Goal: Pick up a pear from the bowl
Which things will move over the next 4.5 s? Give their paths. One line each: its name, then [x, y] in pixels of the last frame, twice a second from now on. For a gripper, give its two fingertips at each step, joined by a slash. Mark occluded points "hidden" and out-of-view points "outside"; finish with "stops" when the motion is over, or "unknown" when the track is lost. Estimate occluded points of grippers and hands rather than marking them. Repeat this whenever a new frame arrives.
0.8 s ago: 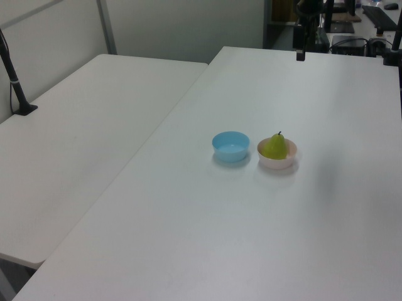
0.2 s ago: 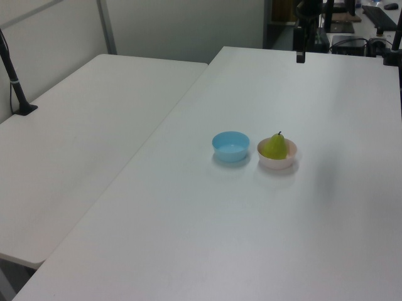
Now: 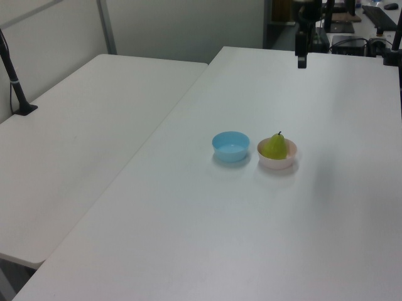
green pear: [275, 147] [275, 147] [275, 147] [275, 147] [275, 147] [278, 146] [282, 123] [288, 111] [294, 105] [295, 109]
gripper: [308, 53]/[303, 67] [295, 88]/[295, 103] [280, 118]/[279, 134] [278, 135]/[277, 152] [276, 142]/[276, 155] [278, 141]/[279, 153] [284, 118]/[284, 130] [293, 96]/[291, 106] [297, 100]/[294, 110] [296, 95]/[292, 109]

